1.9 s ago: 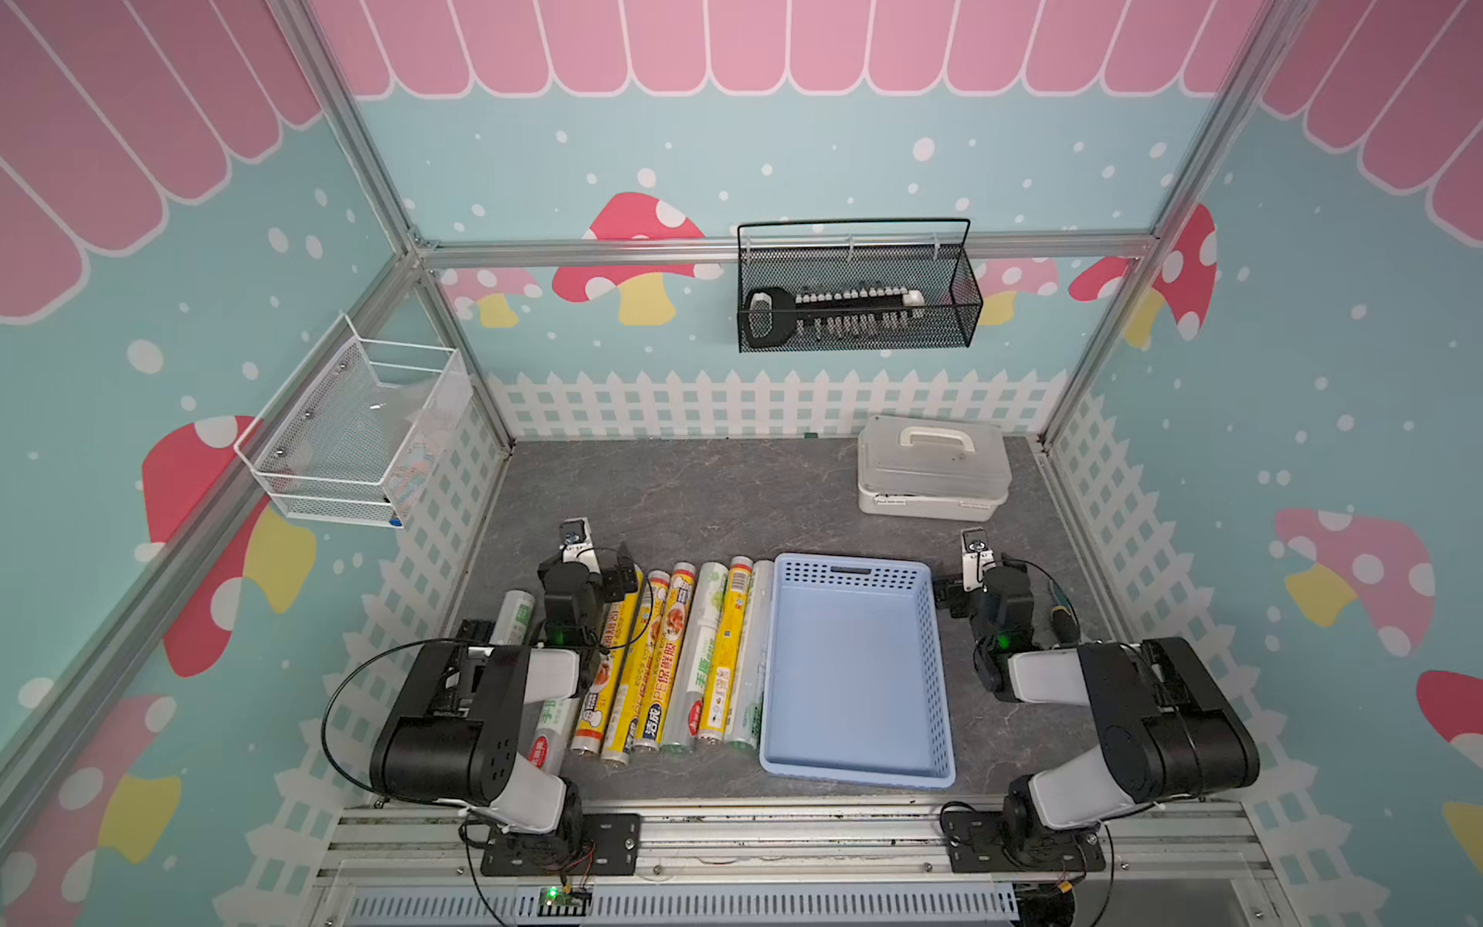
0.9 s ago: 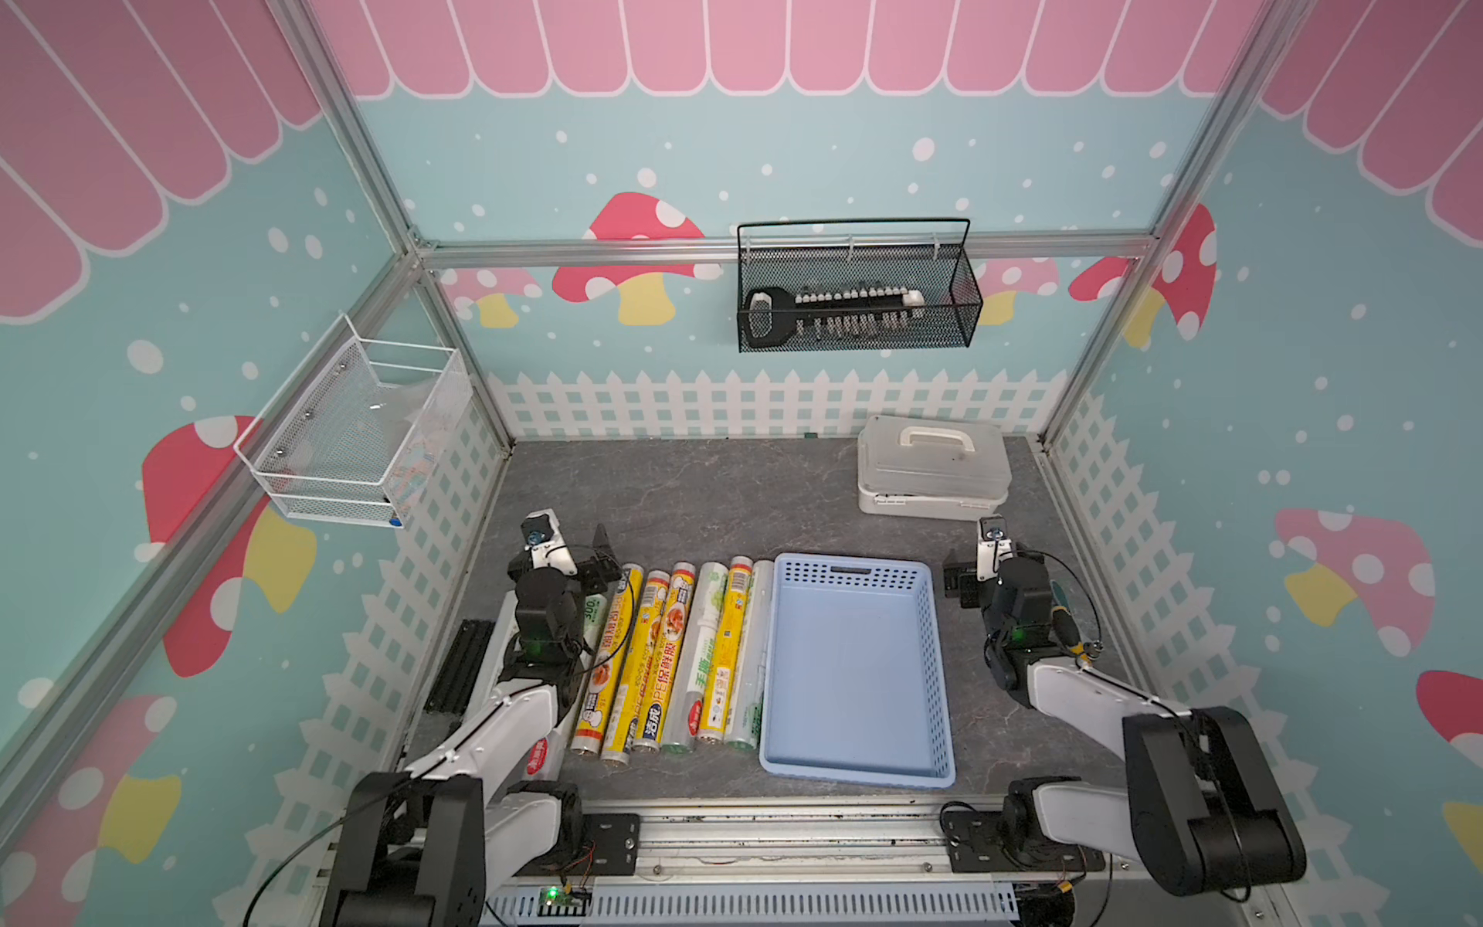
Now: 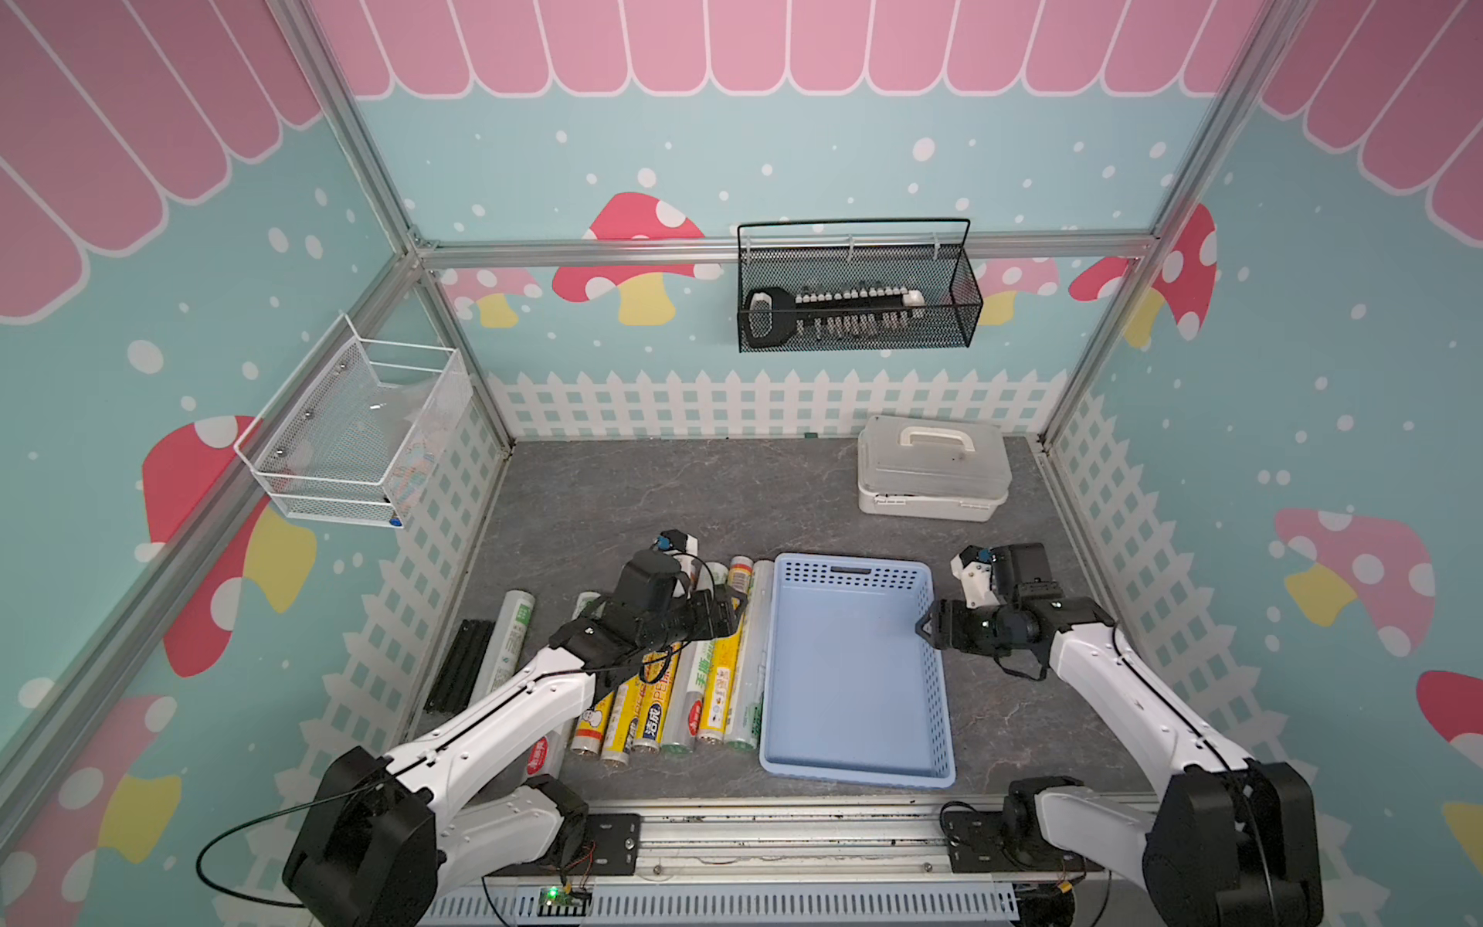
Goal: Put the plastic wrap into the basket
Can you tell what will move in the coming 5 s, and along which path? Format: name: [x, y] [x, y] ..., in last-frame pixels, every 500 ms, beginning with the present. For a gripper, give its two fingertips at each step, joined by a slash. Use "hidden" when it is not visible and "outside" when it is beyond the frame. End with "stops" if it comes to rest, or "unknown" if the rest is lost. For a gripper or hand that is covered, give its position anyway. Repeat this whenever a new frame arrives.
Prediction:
blue plastic basket: [855, 667] [867, 655] [884, 624] [885, 621] [885, 621] [885, 621] [879, 623] [864, 623] stops
white and green plastic wrap roll: [751, 651] [752, 651] [755, 653] [761, 652] [762, 651] [761, 651] [783, 608] [853, 588] [893, 614] [899, 621] [903, 623]
robot's left gripper: [701, 605]/[745, 601] [743, 623]/[784, 625] [753, 628]/[784, 630] [751, 634]/[778, 636] [754, 637]/[786, 641] [755, 642]/[782, 646] [753, 587]/[784, 588] [855, 582]/[882, 579] [897, 609]/[922, 602] stops
robot's right gripper: [917, 628]/[953, 634] [926, 584]/[959, 590] [926, 530]/[957, 533] [933, 543]/[969, 547] [929, 601]/[965, 608] [922, 613]/[958, 620] [916, 618]/[949, 628] [910, 620]/[942, 631] [944, 614]/[984, 629] [945, 624]/[985, 640] [945, 633]/[985, 650]

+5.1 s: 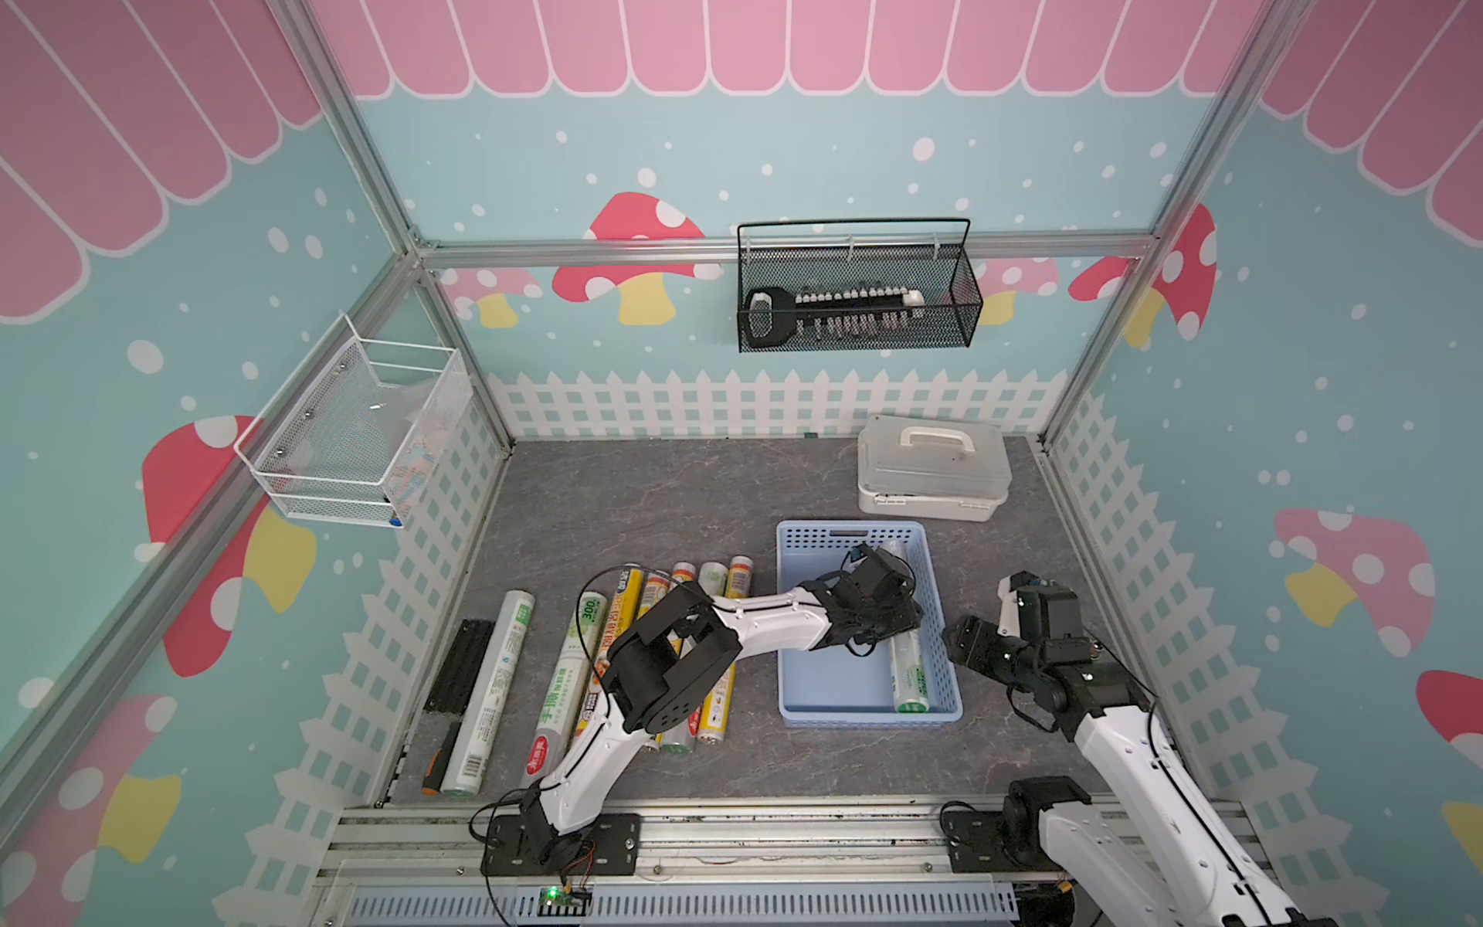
yellow plastic wrap roll: [728, 647] [728, 647] [728, 647] [728, 647] [728, 647] [728, 647] [736, 646] [743, 639] [752, 610] [805, 578] [859, 591]
robot's left gripper: [897, 622]/[921, 613] [900, 621]/[929, 608] [894, 602]/[925, 592] [771, 575]/[801, 575] [719, 613]/[750, 614] [718, 635]/[747, 637] [726, 640]/[756, 643] [738, 634]/[762, 636] [736, 594]/[759, 594] [809, 555]/[831, 552] [856, 585]/[876, 580]
robot's right gripper: [945, 633]/[985, 650] [945, 633]/[985, 650] [944, 614]/[984, 629] [894, 587]/[923, 591] [816, 600]/[849, 590] [803, 611]/[840, 600] [813, 613]/[853, 603] [829, 610]/[872, 603] [852, 601]/[900, 596] [909, 594]/[960, 598] [919, 601]/[969, 609]

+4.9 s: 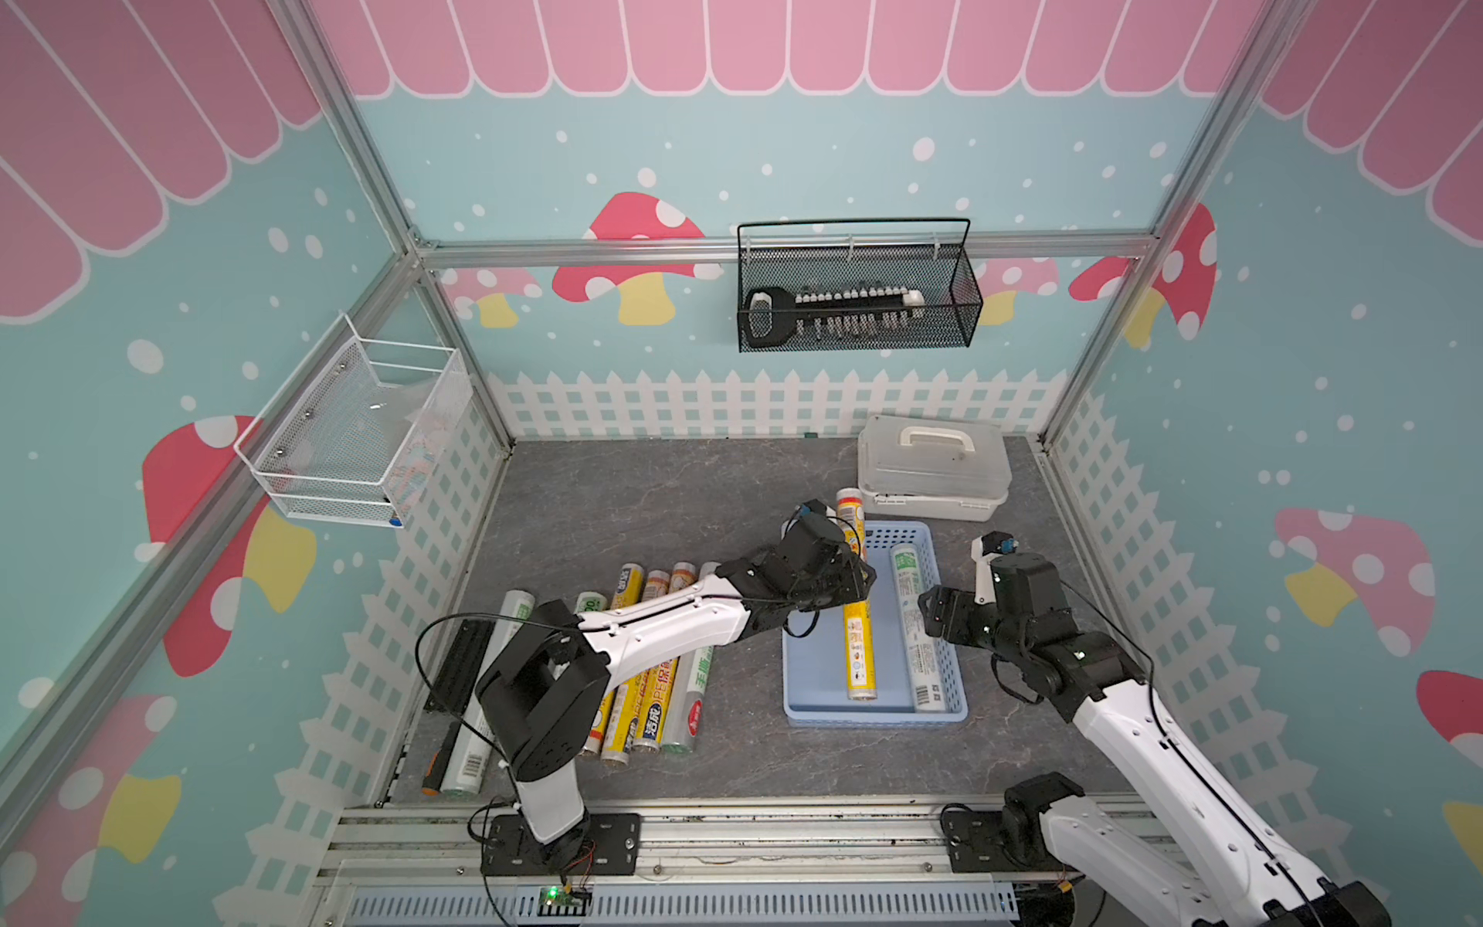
yellow plastic wrap roll: [855, 591] [876, 591] [878, 606] [882, 619] stops
robot's left gripper: [852, 580]/[873, 575] [873, 581]/[893, 575] [879, 599]/[898, 592] [879, 613]/[898, 607] [876, 617]/[901, 607] [877, 617]/[901, 609] [850, 575]/[877, 572] [772, 569]/[803, 566] [701, 574]/[743, 566] [658, 591]/[691, 579] [683, 638]/[712, 632]
robot's right gripper: [921, 600]/[971, 608] [904, 606]/[950, 610] [903, 609]/[949, 614] [904, 613]/[950, 619] [904, 613]/[950, 621] [910, 608]/[956, 616] [904, 574]/[945, 579] [871, 564]/[905, 566] [809, 564]/[846, 555] [777, 583]/[815, 570] [767, 592]/[808, 580]

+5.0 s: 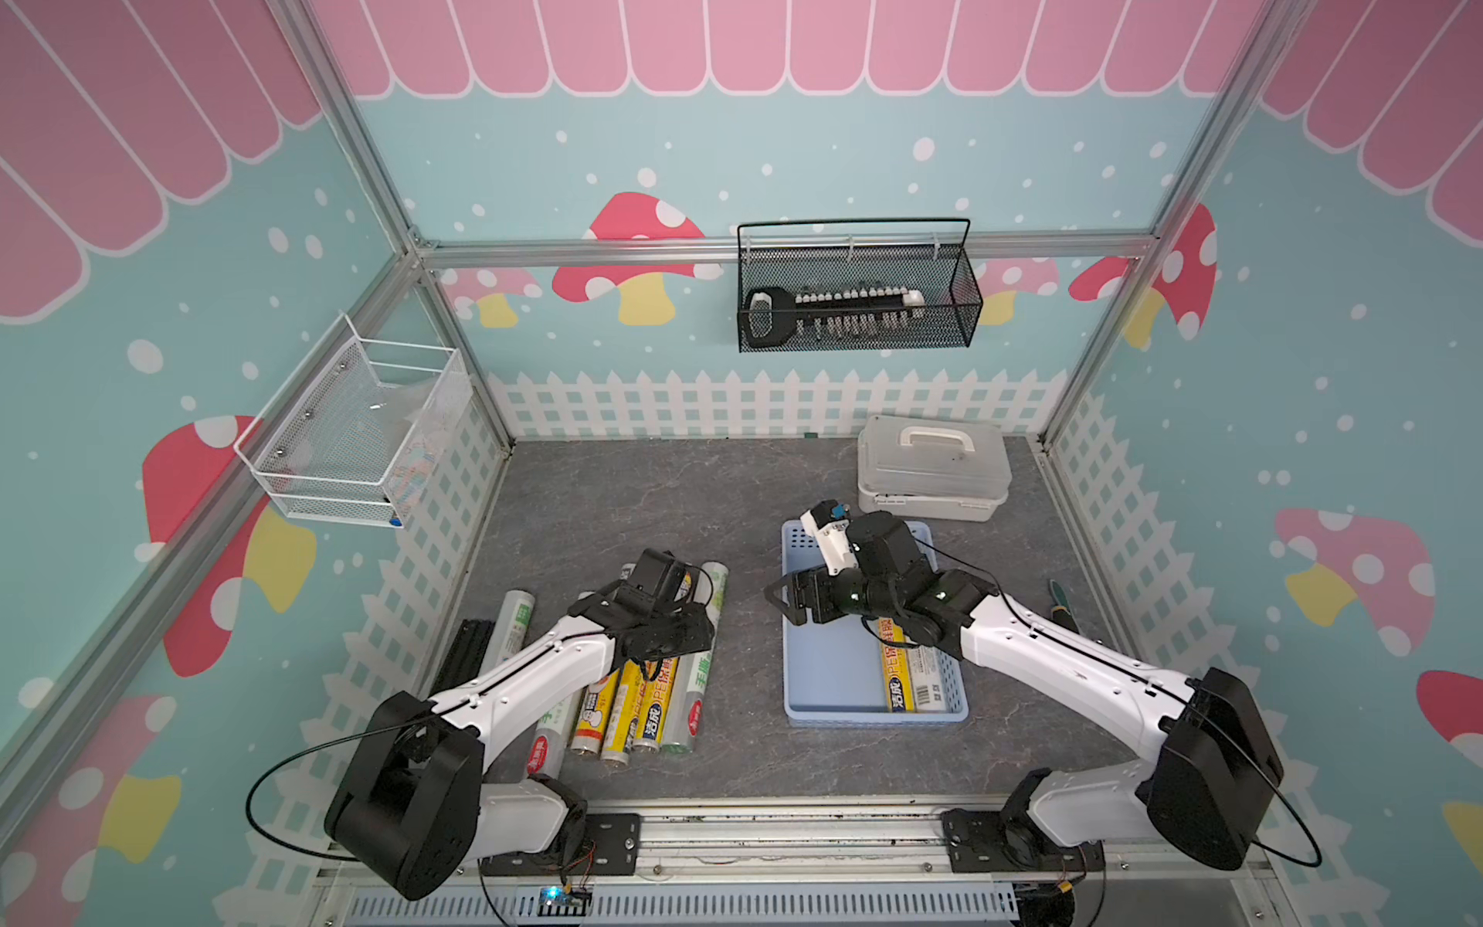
pale green wrap roll with red logo: [695, 654] [696, 654] [699, 654] [707, 656] [709, 656] [714, 616] [729, 601] [795, 594] [846, 597] [859, 607] [860, 615]
robot's left gripper: [683, 638]/[712, 632] [685, 641]/[719, 640] [688, 651]/[721, 652] [697, 650]/[731, 652] [701, 649]/[729, 651] [705, 609]/[735, 608] [721, 595]/[749, 590] [793, 587]/[818, 583] [851, 589]/[877, 584] [858, 604]/[883, 599] [856, 613]/[882, 607]
robot's right gripper: [767, 592]/[808, 580] [774, 597]/[818, 586] [778, 599]/[823, 587] [785, 599]/[831, 587] [800, 600]/[848, 589] [823, 597]/[874, 587] [840, 591]/[894, 582] [868, 590]/[926, 585] [874, 594]/[932, 590] stops

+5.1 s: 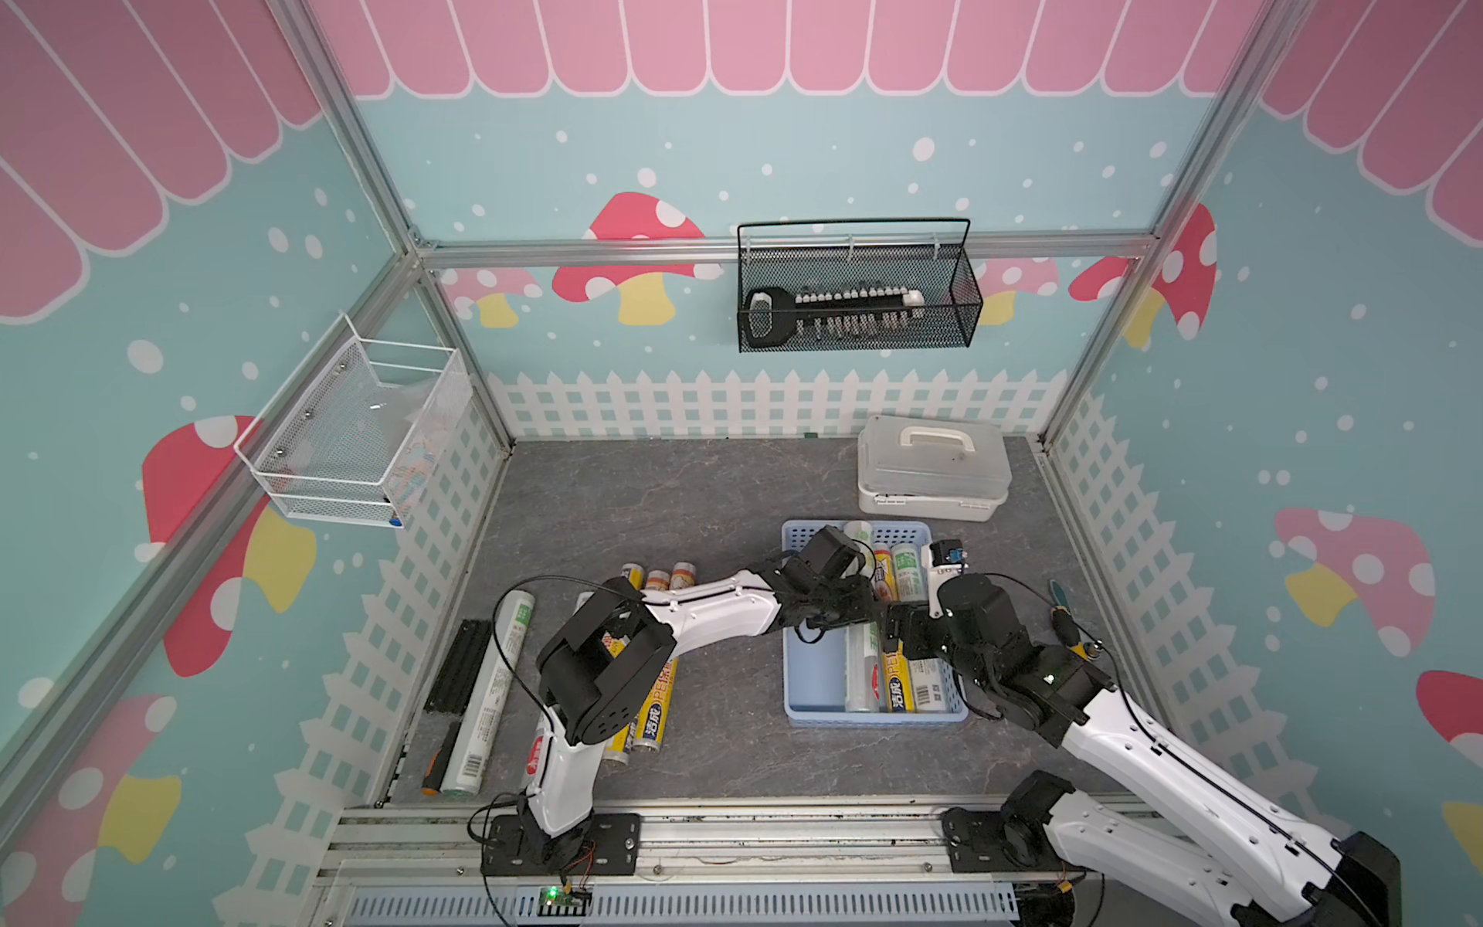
white wrap roll with green 300 label: [489, 688] [489, 688] [489, 688] [489, 688] [489, 688] [489, 688] [489, 688] [491, 687] [503, 683] [518, 680] [534, 677]
robot's left gripper: [857, 613]/[882, 608] [845, 614]/[868, 605] [853, 619]/[877, 612] [851, 622]/[880, 612] [851, 603]/[881, 595] [768, 566]/[799, 562] [573, 599]/[604, 579] [491, 648]/[521, 612] [483, 659]/[515, 619] [504, 661]/[537, 618] [516, 655]/[552, 614]
robot's right gripper: [875, 606]/[932, 602] [876, 614]/[934, 609] [875, 615]/[932, 612] [878, 614]/[936, 611] [882, 617]/[941, 614] [837, 609]/[884, 597] [746, 606]/[783, 583] [717, 622]/[753, 598] [714, 626]/[750, 601] [652, 634]/[692, 607] [608, 652]/[651, 624]

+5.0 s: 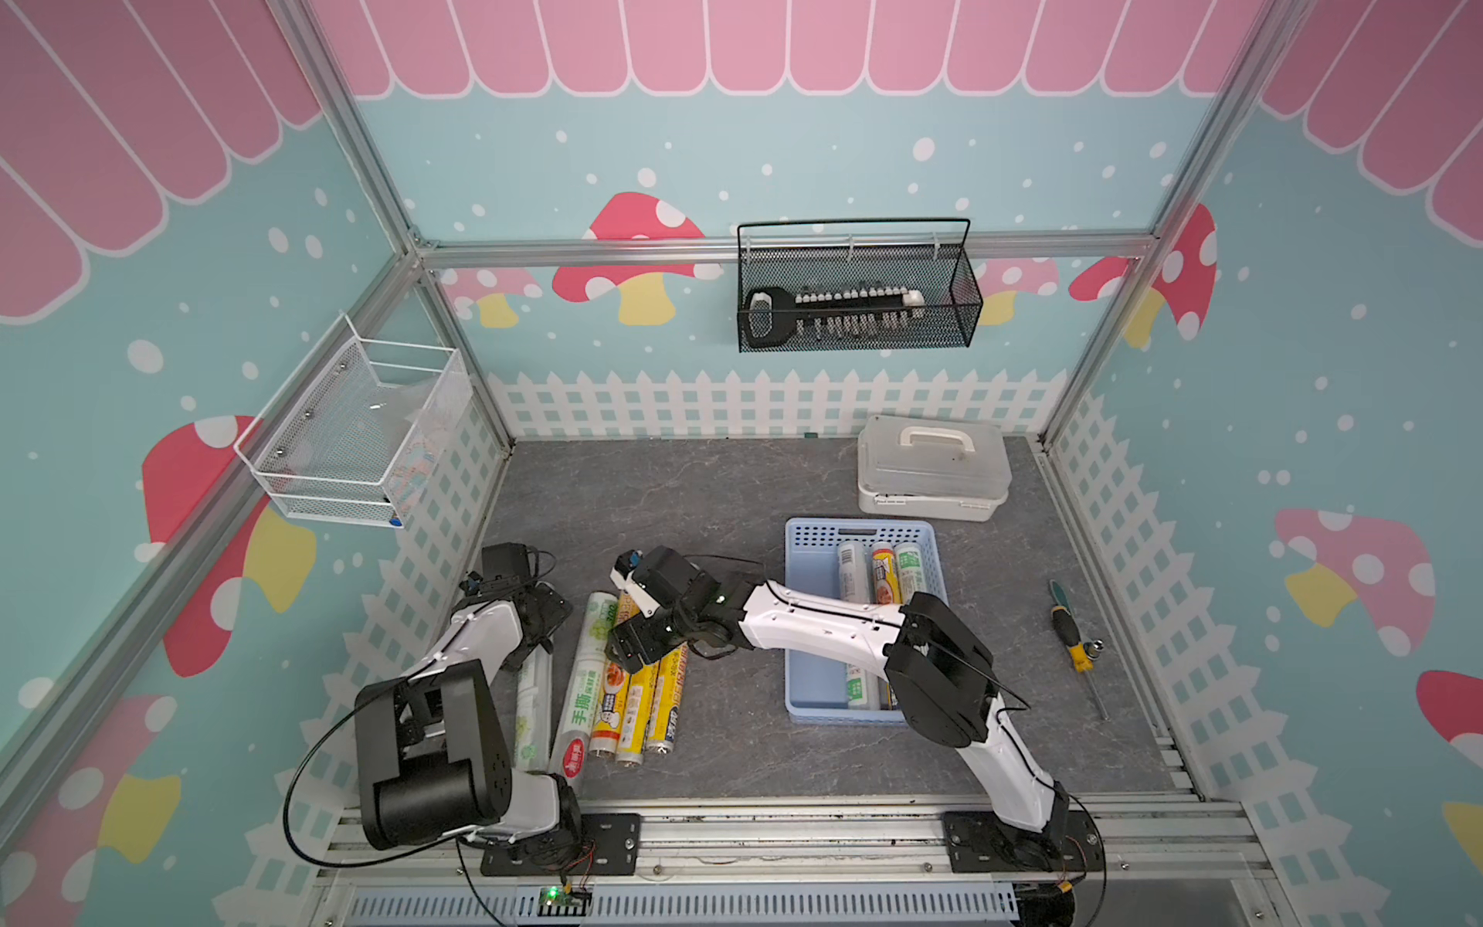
white wrap roll with green 300 label: [535, 677] [549, 673] [570, 669] [586, 661] [595, 658] [604, 646] [618, 620] [738, 585] [825, 599] [834, 612] [832, 619]
pale green wrap roll with red logo: [584, 686] [595, 689] [617, 690] [647, 689] [655, 688] [669, 688] stops
yellow wrap roll with red print: [619, 658] [629, 657] [649, 655] [679, 652] [700, 651] stops
yellow plastic wrap roll: [644, 667] [657, 667] [678, 665] [710, 663] [728, 661] stops
yellow plastic wrap roll: [672, 656] [691, 656] [711, 656] [744, 658] [761, 658] stops
robot's left gripper: [517, 654]/[554, 614] [523, 665]/[564, 628] [562, 642]/[603, 616] [569, 677]/[615, 648] [577, 662]/[615, 641] [582, 653]/[607, 639] [595, 615]/[621, 599] [733, 581]/[759, 574] [825, 596]/[852, 592] [822, 602]/[849, 598] [819, 613]/[846, 611]
robot's right gripper: [608, 652]/[651, 624] [628, 655]/[672, 627] [661, 629]/[708, 604] [669, 637]/[715, 612] [675, 629]/[723, 604] [692, 617]/[741, 591] [716, 605]/[769, 580] [806, 585]/[862, 574] [862, 599]/[920, 595] [875, 612]/[934, 610] [865, 619]/[922, 617]

